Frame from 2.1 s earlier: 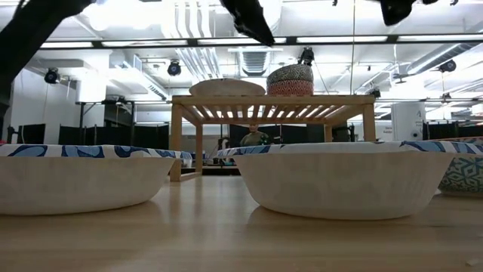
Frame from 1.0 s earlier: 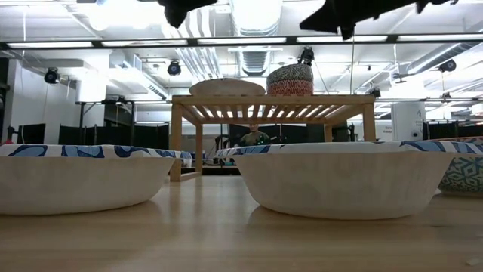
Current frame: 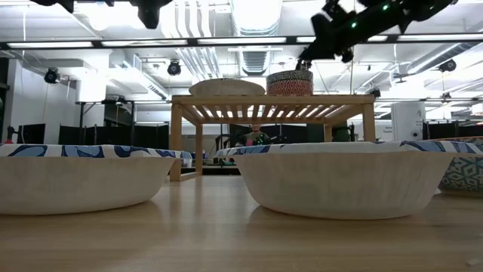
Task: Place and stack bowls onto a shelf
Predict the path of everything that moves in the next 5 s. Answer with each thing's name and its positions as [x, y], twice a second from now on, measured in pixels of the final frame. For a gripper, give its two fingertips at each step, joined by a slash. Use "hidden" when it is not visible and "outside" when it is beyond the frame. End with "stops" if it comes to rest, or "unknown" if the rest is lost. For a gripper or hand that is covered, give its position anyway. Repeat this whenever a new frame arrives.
robot's left gripper: outside [167, 70]/[169, 67] [126, 122]/[129, 122] [117, 153]/[118, 155] [127, 147]/[132, 151] [107, 156]/[109, 161] [106, 155]/[107, 161] [107, 160]/[109, 163] [83, 152]/[83, 152] [89, 137]/[89, 137] [93, 144]/[89, 150]
robot's right gripper: [302, 54]/[302, 54] [318, 31]/[318, 31] [325, 31]/[325, 31] [325, 32]/[325, 32] [326, 42]/[326, 42] [326, 42]/[326, 42] [326, 42]/[326, 42] [329, 35]/[329, 35] [330, 31]/[330, 31] stops

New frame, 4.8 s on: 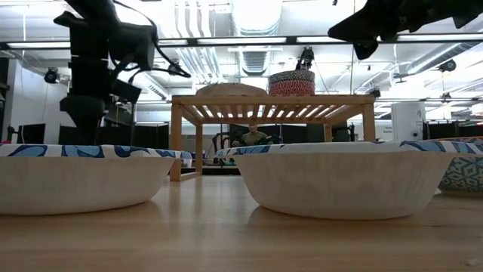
robot's left gripper: [93, 142]/[91, 145] [92, 147]/[87, 153] [99, 145]/[94, 149] [117, 141]/[114, 141] [127, 130]/[122, 134] [128, 147]/[125, 153] [127, 158]/[124, 164] [126, 160]/[124, 163] [105, 158]/[104, 158] [102, 154]/[97, 156] [82, 174]/[78, 178]
robot's right gripper: [330, 32]/[330, 32] [336, 22]/[336, 22] [342, 10]/[342, 10] [342, 11]/[342, 11] [343, 16]/[343, 16] stops

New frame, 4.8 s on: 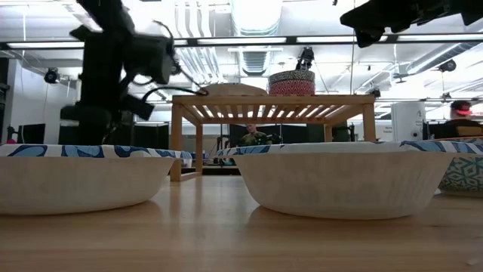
white paper bowl: hidden [106, 121] [161, 64] [210, 42] [223, 67] [229, 81] [230, 90] stops
robot's left gripper: [97, 165]/[92, 169] [77, 155]/[77, 155] [136, 55]/[136, 55] [204, 44]/[204, 44] [219, 71]/[219, 71] [218, 68]/[219, 71] [192, 51]/[194, 50] [192, 52]/[194, 45] [178, 71]/[180, 66] [176, 74]/[178, 68] [175, 77]/[177, 72]
robot's right gripper: [343, 18]/[343, 18] [342, 16]/[342, 16] [342, 15]/[342, 15] [342, 15]/[342, 15] [343, 16]/[342, 16] [343, 16]/[343, 16] [343, 19]/[343, 19] [313, 34]/[313, 34] [314, 46]/[314, 46] [416, 65]/[416, 65] [443, 91]/[454, 94]

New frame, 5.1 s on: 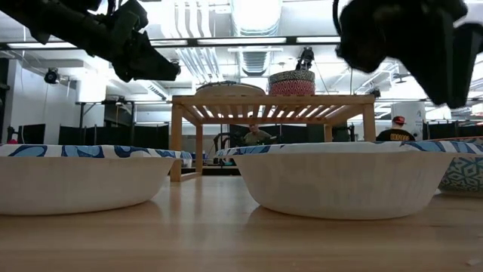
teal patterned bowl: [468, 166] [468, 166] [463, 158] [421, 99] [341, 29] [299, 18] [291, 39] [290, 54] [289, 66] [290, 68] [290, 71]
robot's right gripper: [445, 105]/[458, 109] [449, 154]/[459, 151] [442, 157]/[442, 157] [431, 84]/[431, 84] [327, 12]/[327, 12] [290, 1]/[290, 1] [294, 39]/[294, 39] [290, 57]/[290, 57] [294, 64]/[294, 64] [295, 62]/[295, 61] [299, 30]/[300, 31]

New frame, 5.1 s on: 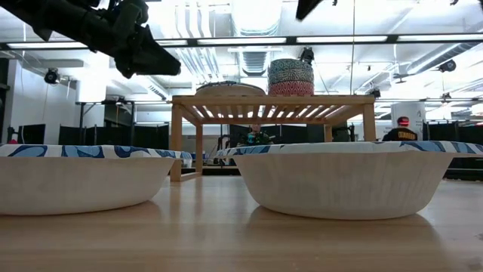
blue-rimmed white paper bowl: [78, 178] [78, 178] [78, 178] [78, 178] [78, 177] [77, 169] [80, 143] [168, 17] [204, 30] [213, 73] [217, 80]
robot's left gripper: [177, 72]/[179, 65] [179, 67]/[181, 60] [179, 68]/[180, 58] [125, 125]/[127, 112] [80, 170]/[74, 163] [72, 183]/[68, 182] [82, 130]/[82, 130] [155, 29]/[155, 29] [181, 33]/[181, 33] [193, 74]/[193, 74] [202, 79]/[203, 78]
robot's right gripper: [300, 19]/[301, 20] outside [327, 42]/[326, 46] [318, 42]/[315, 44] [313, 37]/[311, 39] [314, 39]/[312, 42] [320, 47]/[317, 49] [334, 40]/[330, 42] [340, 40]/[336, 43] stops

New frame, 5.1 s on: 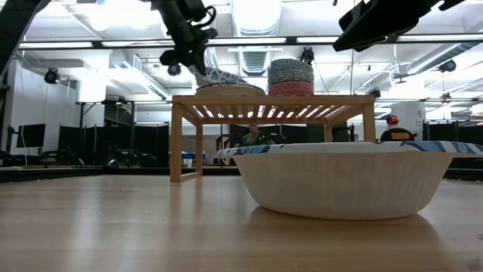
blue-rimmed white paper bowl: [218, 82] [220, 82] [224, 86] [232, 90] stops
robot's left gripper: [202, 77]/[204, 77] [201, 71]/[209, 67] [188, 59]/[191, 56] [194, 80]/[194, 80] [182, 63]/[182, 63] [187, 26]/[187, 26] [181, 62]/[181, 62] [180, 65]/[180, 65] stops
robot's right gripper: [342, 42]/[338, 45] [341, 42]/[338, 45] [342, 43]/[338, 46] [341, 44]/[337, 46] [331, 37]/[328, 40] [316, 33]/[315, 37] [287, 66]/[288, 68] [286, 114]/[286, 113] [289, 132]/[290, 127] [296, 143]/[297, 136] [296, 152]/[298, 145]

